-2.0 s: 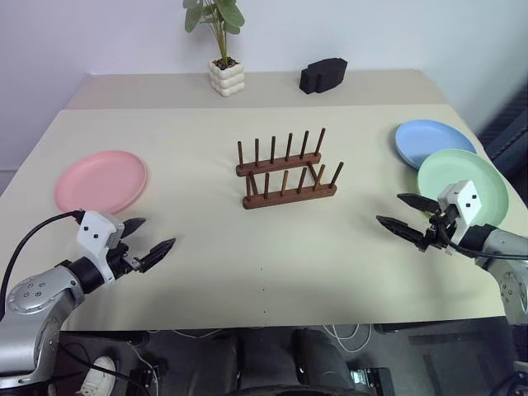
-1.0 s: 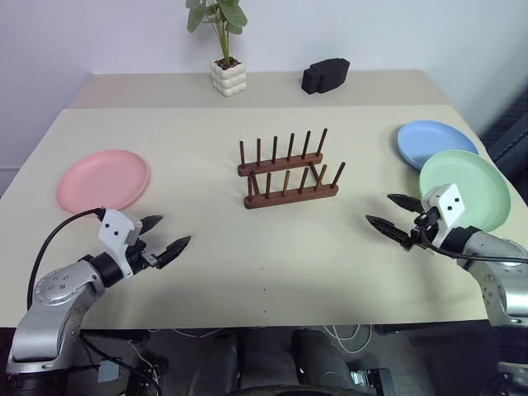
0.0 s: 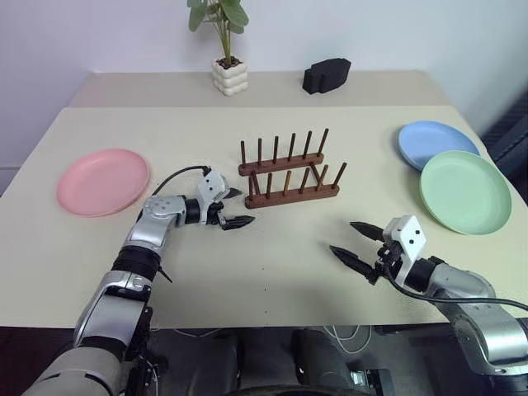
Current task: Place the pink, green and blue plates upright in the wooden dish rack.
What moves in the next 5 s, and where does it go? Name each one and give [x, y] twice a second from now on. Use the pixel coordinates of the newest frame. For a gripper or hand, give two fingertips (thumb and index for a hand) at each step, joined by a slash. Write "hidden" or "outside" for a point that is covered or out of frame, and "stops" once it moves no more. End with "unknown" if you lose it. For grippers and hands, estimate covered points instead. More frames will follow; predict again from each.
wooden dish rack: [290, 174] [282, 172] [290, 191] [312, 219] [309, 211] [309, 211] [309, 211] [307, 190] [305, 180] stops
left gripper: [243, 192]/[255, 218] [252, 202]/[259, 211] [258, 223]/[265, 233] [263, 238]/[269, 254] [264, 232]/[269, 247] [239, 229]/[243, 251] [262, 257]/[262, 260] [262, 222]/[263, 225] [262, 212]/[264, 215] [251, 215]/[253, 218] [133, 181]/[163, 188]
right gripper: [350, 224]/[329, 246] [350, 221]/[329, 243] [357, 226]/[337, 249] [372, 241]/[353, 264] [373, 238]/[355, 262] [372, 245]/[361, 259] [349, 249]/[348, 252] [342, 220]/[341, 223] [338, 209]/[336, 211] [333, 216]/[332, 219] [328, 211]/[316, 240]

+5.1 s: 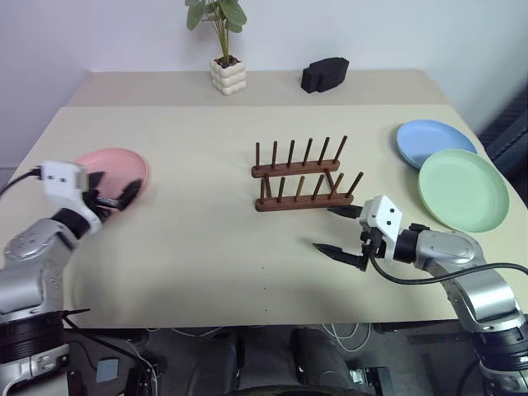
pink plate: [102, 183] [101, 178] [103, 181] [175, 134] [275, 92] [282, 89] [284, 90] [308, 87] [358, 87] [346, 105] [347, 114]
left gripper: [105, 172]/[141, 180] [56, 198]/[68, 205] [76, 200]/[82, 201] [125, 121]/[130, 124] [217, 68]/[222, 67] [223, 68]/[228, 67] [213, 64]/[225, 61] [174, 60]/[213, 56] [184, 148]/[213, 173] [238, 205]/[253, 239] [239, 205]/[254, 239]
right gripper: [327, 209]/[313, 244] [318, 210]/[305, 244] [320, 212]/[306, 247] [318, 161]/[304, 208] [273, 116]/[263, 168] [264, 152]/[264, 166] [266, 159]/[268, 164] [289, 147]/[289, 153] [347, 111]/[339, 118] [355, 101]/[348, 104] [356, 102]/[350, 105]

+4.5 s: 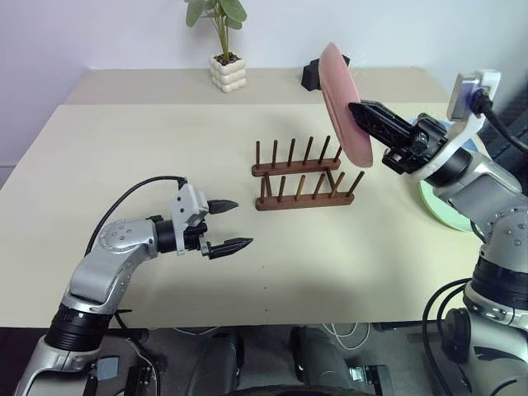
pink plate: [346, 105] [347, 114] [349, 121] [352, 134] [356, 146] stops
green plate: [466, 191] [466, 191] [466, 191] [466, 191] [466, 191] [466, 190] [464, 187] [469, 182] [447, 118] [369, 25] [287, 80]
left gripper: [238, 205]/[253, 239] [239, 205]/[254, 239] [239, 205]/[255, 239] [240, 204]/[256, 239] [240, 204]/[256, 238] [244, 204]/[259, 238] [259, 207]/[269, 244] [260, 211]/[270, 247] [256, 209]/[269, 244] [247, 201]/[262, 234] [229, 196]/[245, 226]
right gripper: [355, 101]/[348, 104] [356, 102]/[350, 105] [360, 102]/[355, 104] [370, 99]/[365, 101] [381, 96]/[376, 98] [449, 93]/[438, 97] [445, 183]/[420, 197] [435, 190]/[427, 199] [422, 133]/[413, 141] [360, 47]/[345, 55] [292, 84]/[285, 86]

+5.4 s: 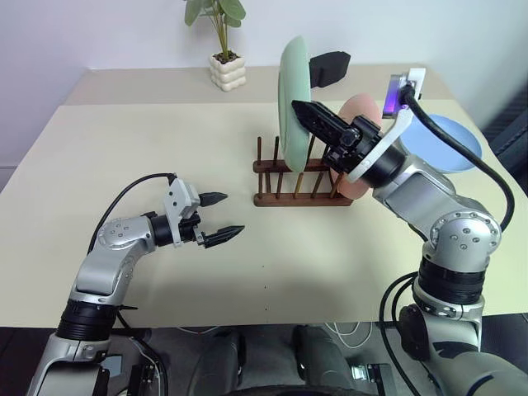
green plate: [295, 104] [311, 102] [314, 112] [313, 132] [314, 145] [315, 147] [311, 146] [313, 146] [312, 146] [309, 146] [306, 145]
blue plate: [441, 144] [439, 143] [439, 143] [439, 143] [439, 143] hidden [436, 142] [439, 142] [445, 143] [453, 145] [462, 148]
right gripper: [296, 101]/[291, 102] [314, 92]/[309, 94] [318, 101]/[313, 102] [318, 108]/[314, 110] [318, 102]/[312, 103] [363, 65]/[337, 71] [471, 107]/[428, 125] [444, 142]/[421, 158] [438, 153]/[424, 166] [444, 152]/[429, 166] [450, 151]/[434, 166]

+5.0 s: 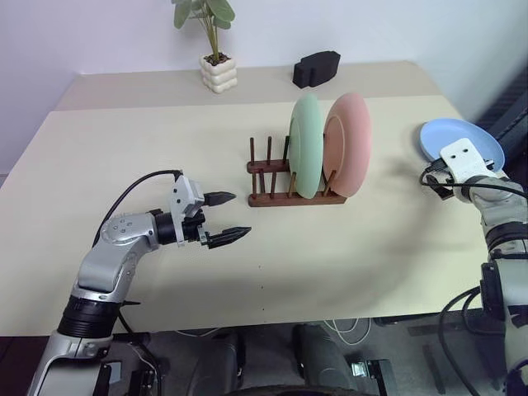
blue plate: [462, 148] [464, 148] [464, 148] [462, 148] [463, 148] [463, 148] [430, 149] [428, 150] [433, 148] [459, 150] [512, 4]
left gripper: [237, 196]/[252, 229] [234, 199]/[251, 230] [234, 199]/[250, 230] [235, 196]/[252, 229] [234, 200]/[251, 231] [233, 200]/[249, 232] [235, 197]/[251, 229] [234, 197]/[250, 230] [233, 197]/[250, 229] [233, 200]/[248, 232] [224, 190]/[241, 221]
right gripper: [450, 151]/[434, 166] [441, 149]/[436, 157] [441, 149]/[436, 157] [449, 145]/[432, 163] [446, 146]/[440, 153] [460, 153]/[439, 167] [460, 155]/[436, 172] [446, 160]/[428, 180] [426, 167]/[420, 172] [435, 157]/[430, 163] [488, 33]/[482, 39]
human hand: outside outside outside outside outside [515, 150]/[505, 148] [520, 157]/[487, 148] outside outside outside outside

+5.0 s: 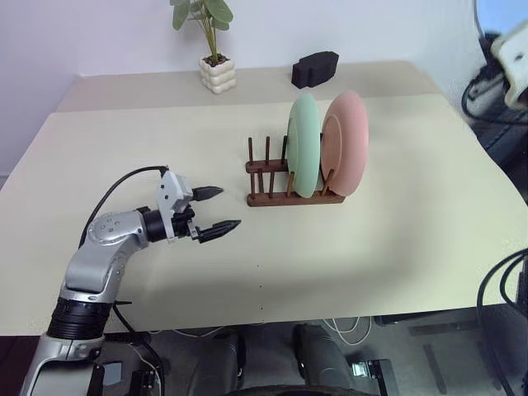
blue plate: [512, 4] hidden [261, 93] [267, 108] [271, 114] [260, 113] [263, 123] [268, 133] [267, 138] [267, 142] [266, 145]
left gripper: [224, 190]/[241, 221] [208, 180]/[227, 210] [198, 178]/[219, 207] stops
right gripper: [488, 33]/[482, 39] [387, 33]/[379, 36] [287, 74]/[281, 77] [271, 90]/[265, 92] [271, 96]/[266, 97] [267, 90]/[262, 92] [270, 96]/[265, 98] [276, 102]/[271, 103] [276, 94]/[271, 95] [276, 86]/[271, 87] [278, 77]/[272, 78]

